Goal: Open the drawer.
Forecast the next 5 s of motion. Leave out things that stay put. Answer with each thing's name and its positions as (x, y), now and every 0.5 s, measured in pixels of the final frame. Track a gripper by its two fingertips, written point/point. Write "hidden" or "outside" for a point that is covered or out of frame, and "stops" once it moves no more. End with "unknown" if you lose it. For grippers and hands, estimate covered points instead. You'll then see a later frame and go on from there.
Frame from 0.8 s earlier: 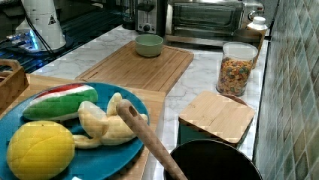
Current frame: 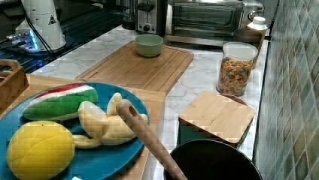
black robot gripper: outside outside (141, 33)/(153, 29) (126, 49)/(138, 43) (111, 65)/(124, 57) (100, 81)/(115, 71) (93, 95)/(110, 85) (92, 96)/(111, 85) (92, 97)/(112, 86) (96, 93)/(116, 82) (103, 85)/(122, 76)

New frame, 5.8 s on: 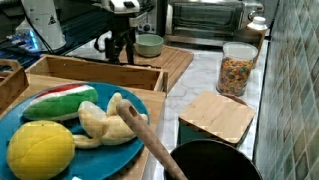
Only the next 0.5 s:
wooden drawer: (92, 83) (102, 71)
yellow plush lemon: (40, 150) (47, 144)
black robot gripper: (115, 73)/(131, 65) (125, 60)/(138, 53)

